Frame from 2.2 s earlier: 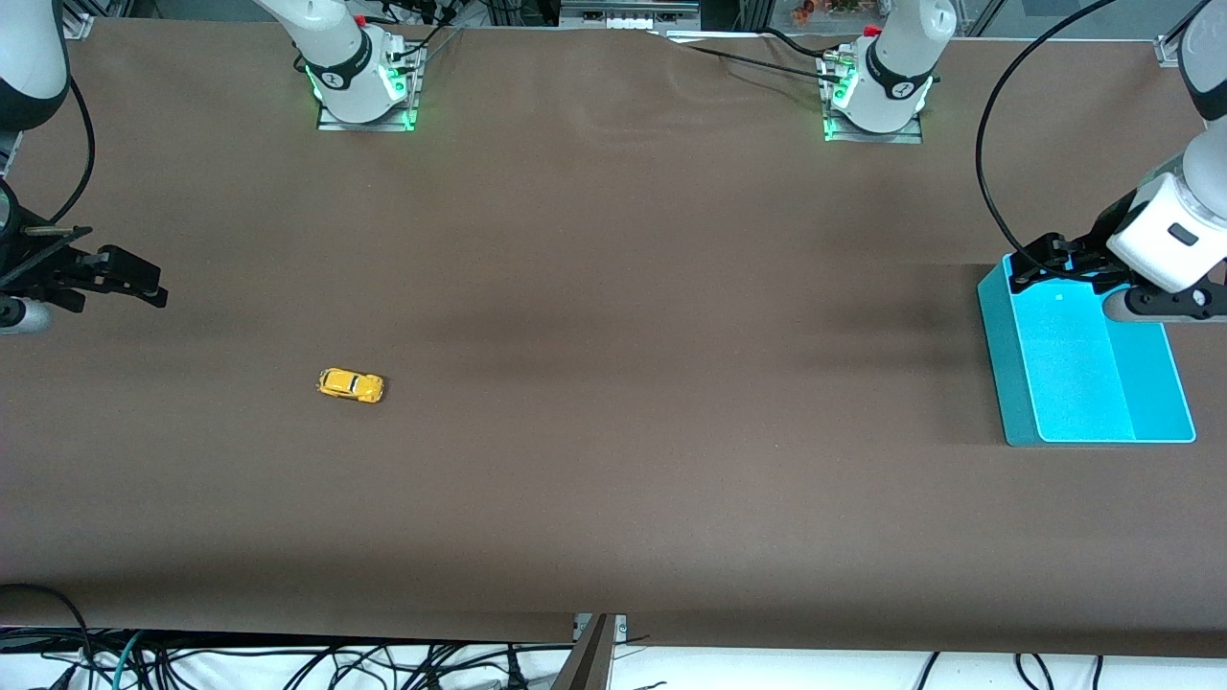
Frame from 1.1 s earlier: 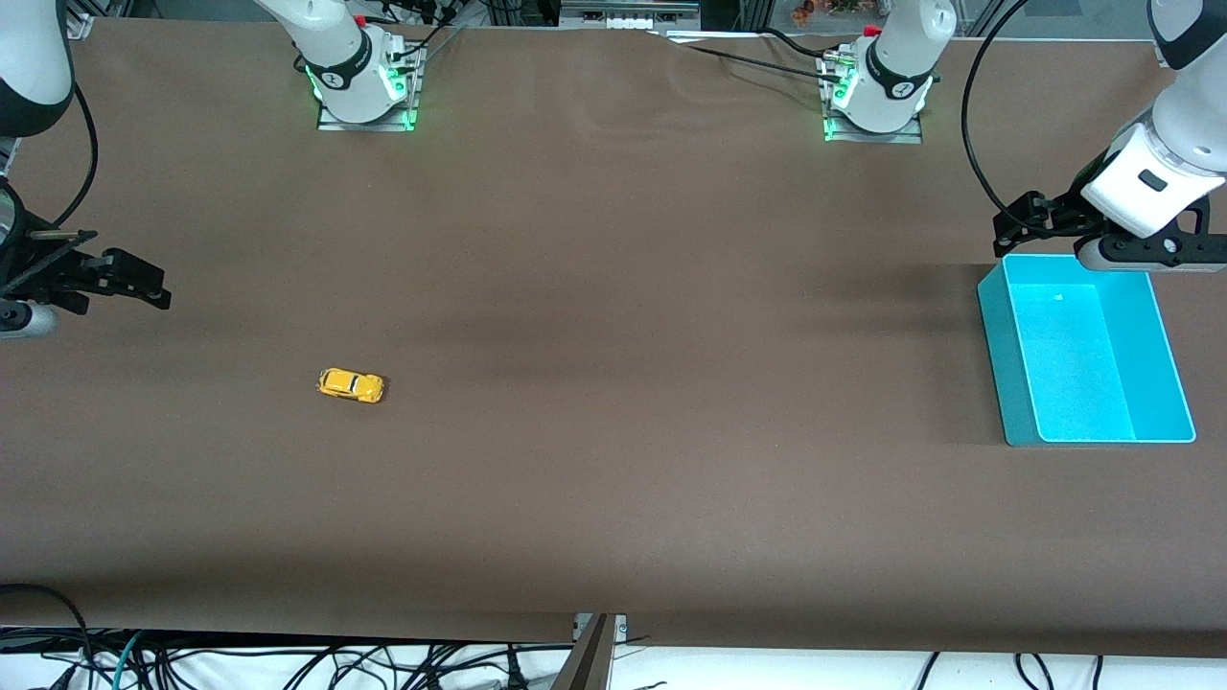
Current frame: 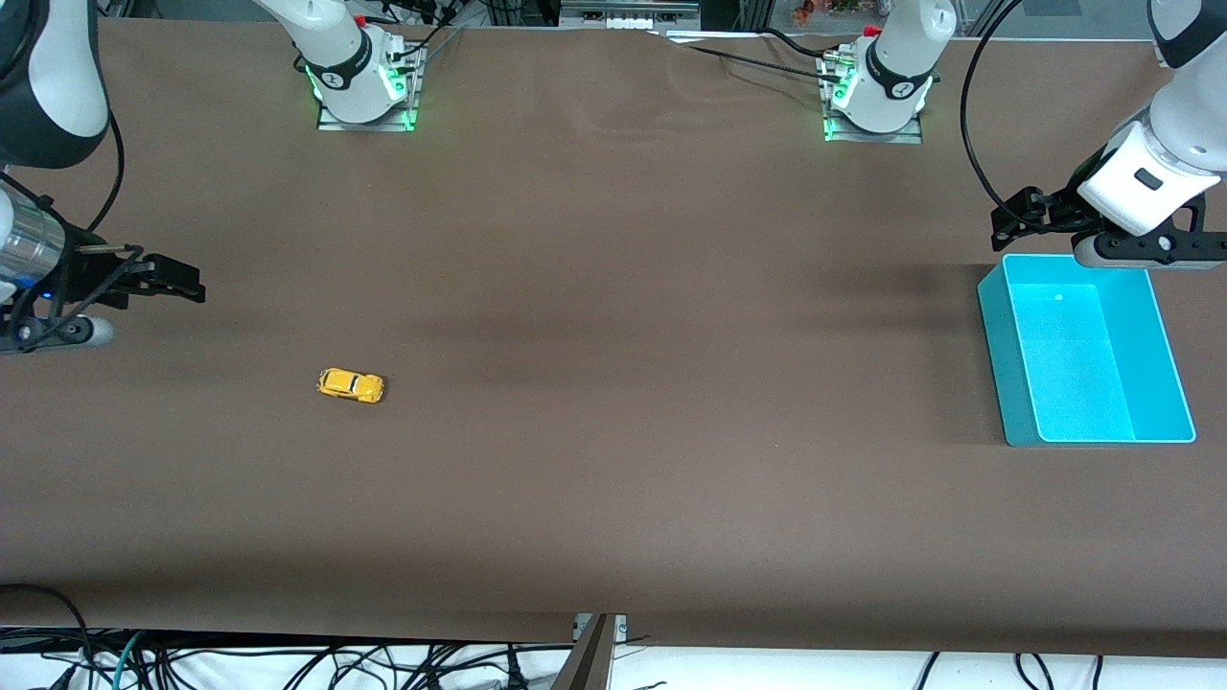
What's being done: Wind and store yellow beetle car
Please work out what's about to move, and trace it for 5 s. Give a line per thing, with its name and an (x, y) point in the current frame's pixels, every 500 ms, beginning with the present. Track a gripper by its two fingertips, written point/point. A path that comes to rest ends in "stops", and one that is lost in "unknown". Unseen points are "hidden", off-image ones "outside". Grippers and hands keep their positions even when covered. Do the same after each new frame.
yellow beetle toy car: (351, 385) (351, 385) (351, 385) (351, 385) (351, 385) (351, 385) (351, 385) (352, 383) (353, 380) (340, 380) (316, 380)
robot's right gripper: (129, 301)/(199, 295) (178, 322)/(239, 290) (254, 357)/(297, 309) (294, 396)/(316, 342) (321, 401)/(334, 350) (329, 400)/(340, 352) (335, 399)/(346, 353) (341, 392)/(348, 362) (343, 388)/(348, 368) (336, 388)/(340, 367) (306, 387)/(309, 367)

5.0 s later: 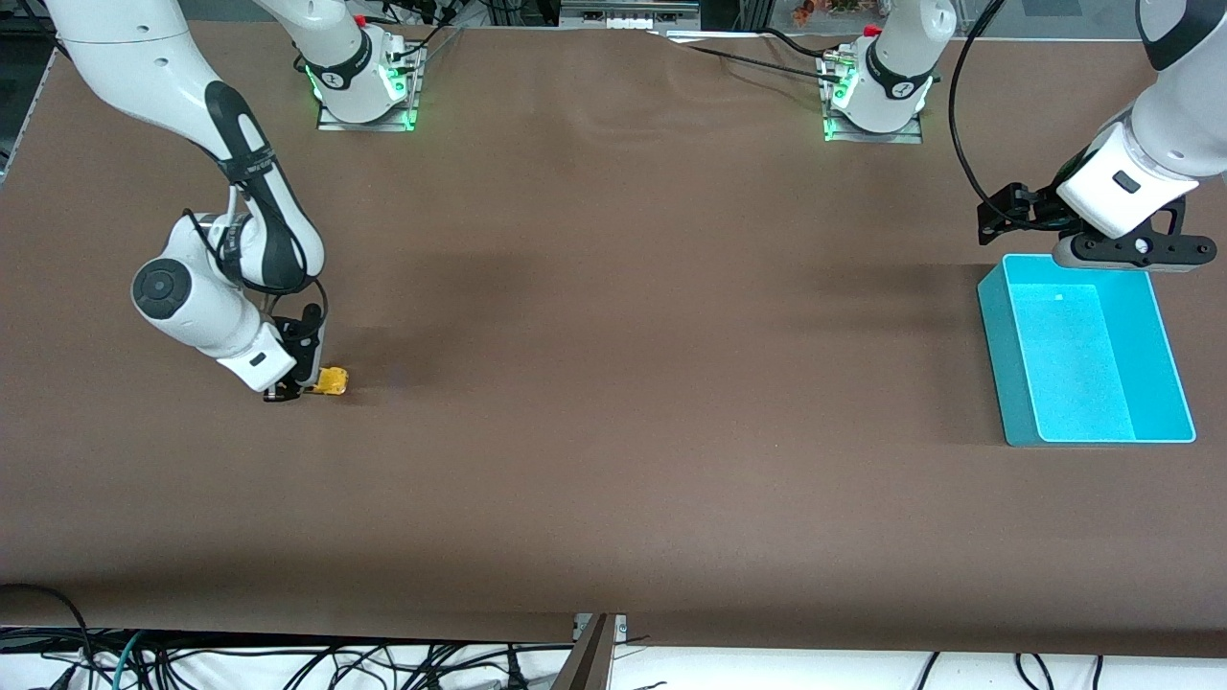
yellow beetle toy car: (316, 380) (306, 378) (296, 377) (286, 376) (281, 377) (275, 378) (270, 380) (316, 382) (498, 384) (704, 388) (822, 391)
robot's right gripper: (306, 387)/(309, 367) (278, 385)/(281, 365) (278, 385)/(280, 365) (278, 385)/(281, 365) (278, 385)/(279, 365) (265, 387)/(267, 367) (252, 388)/(254, 368) (245, 403)/(250, 364) (241, 422)/(246, 372) (224, 436)/(241, 379) (180, 427)/(230, 372)

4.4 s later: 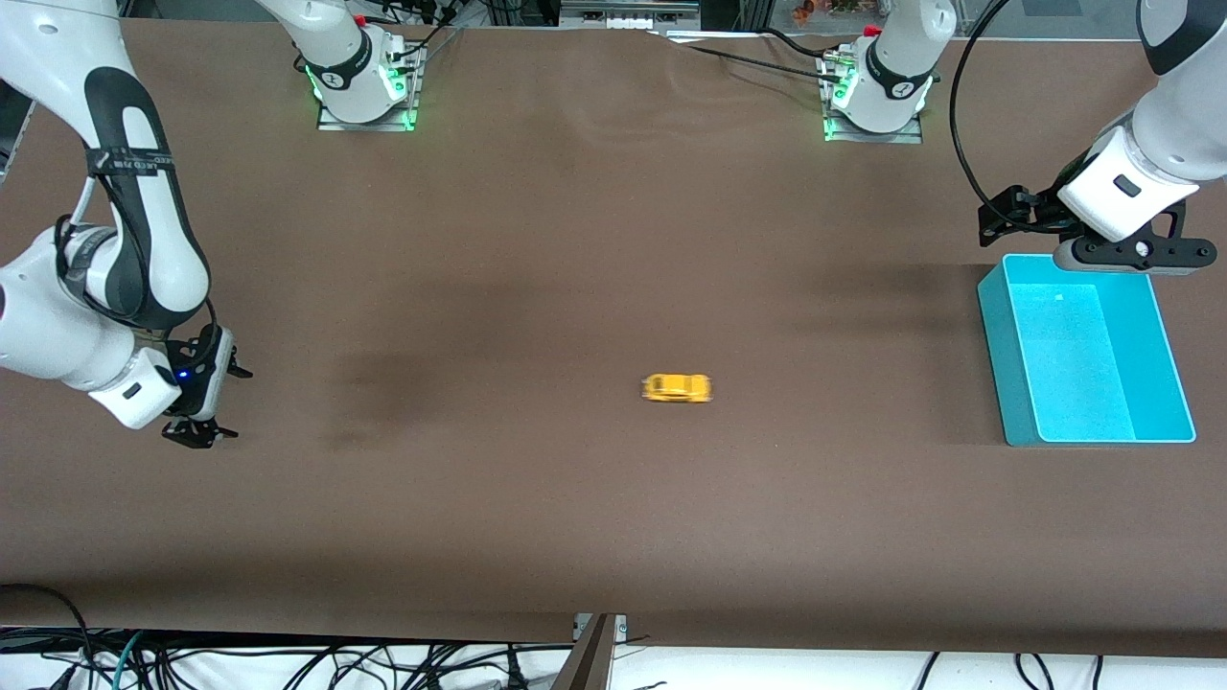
yellow beetle toy car: (677, 387) (795, 390) (896, 393) (903, 393) stops
robot's left gripper: (985, 238)/(1058, 241) (987, 240)/(1060, 242) (961, 260)/(1028, 269) (955, 301)/(1013, 322) (943, 362)/(986, 399) (946, 383)/(965, 435) (929, 379)/(945, 430) (920, 381)/(931, 431) (915, 370)/(925, 419) (907, 373)/(917, 416) (906, 384)/(911, 409)
robot's right gripper: (233, 432)/(246, 377) (187, 435)/(230, 376) (186, 397)/(248, 355) (91, 393)/(173, 350) (83, 337)/(167, 315) (91, 301)/(172, 288) (108, 295)/(186, 285) stops

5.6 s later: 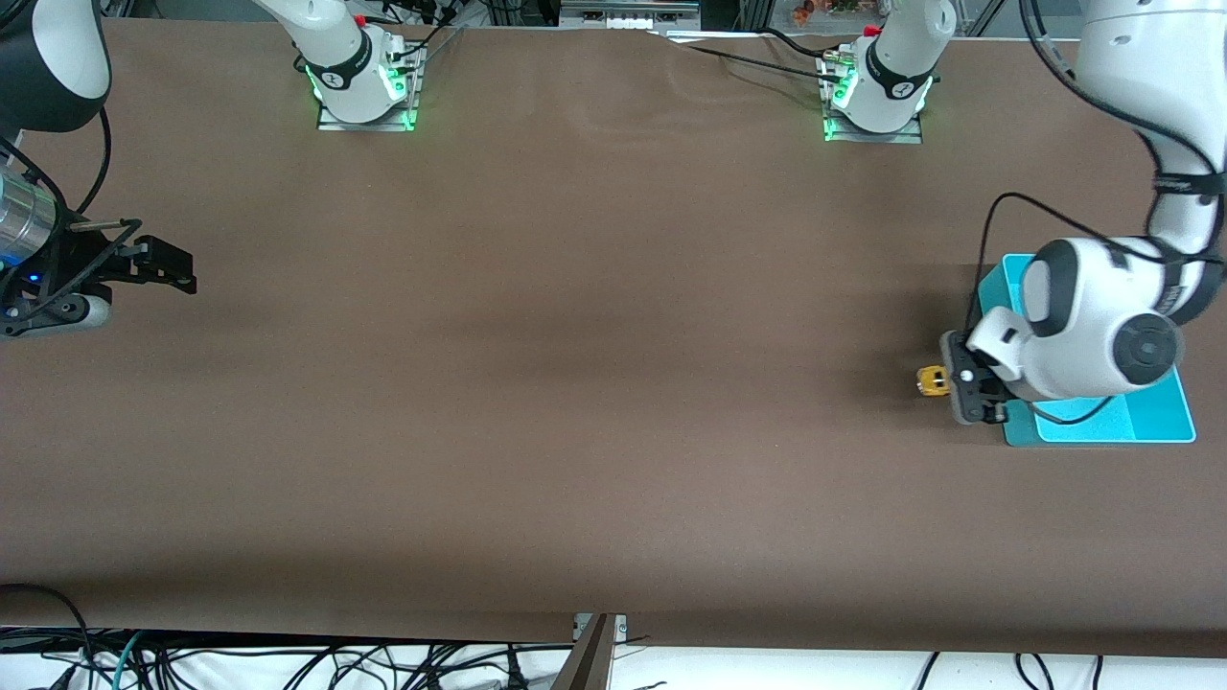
yellow beetle toy car: (951, 381) (1043, 356) (1079, 340) (1066, 344) (1059, 348) (1053, 353) hidden (1053, 353) stops
robot's left gripper: (948, 367)/(954, 395) (1058, 342)/(1063, 371) (1085, 325)/(1088, 352) (1068, 325)/(1073, 361) (1083, 323)/(1090, 375) (1085, 327)/(1088, 387) (1030, 296)/(1040, 360) (978, 264)/(1020, 321) (997, 244)/(1072, 266) (1026, 237)/(1099, 241) (1022, 235)/(1095, 232)

